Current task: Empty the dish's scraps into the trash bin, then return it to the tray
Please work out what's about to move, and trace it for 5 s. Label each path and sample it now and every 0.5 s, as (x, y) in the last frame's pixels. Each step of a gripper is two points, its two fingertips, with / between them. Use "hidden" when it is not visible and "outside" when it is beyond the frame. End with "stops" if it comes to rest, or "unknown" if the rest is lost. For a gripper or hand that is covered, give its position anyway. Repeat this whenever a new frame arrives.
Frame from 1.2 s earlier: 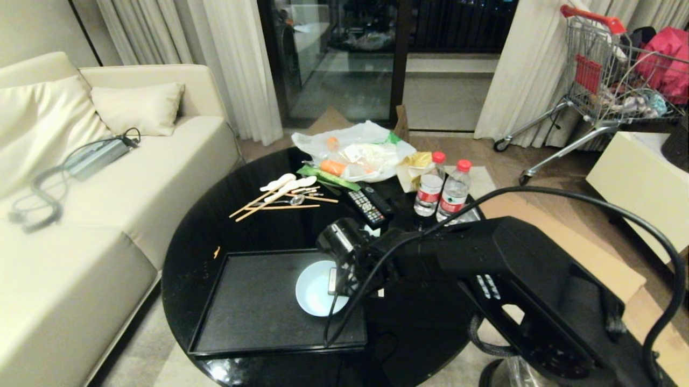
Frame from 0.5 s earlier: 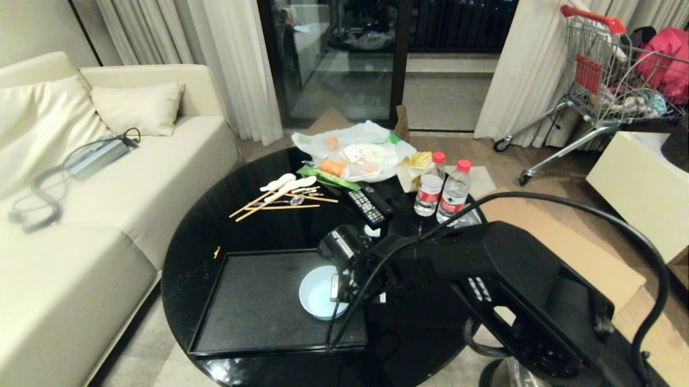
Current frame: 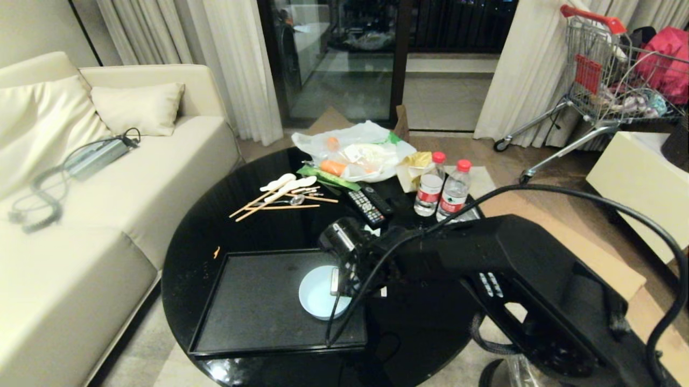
robot's right gripper: (336, 286)/(367, 287) (354, 280)/(397, 279) (409, 271)/(441, 271) (491, 261)/(492, 261) (581, 250)/(582, 250) (679, 329)/(681, 329) outside outside outside stops

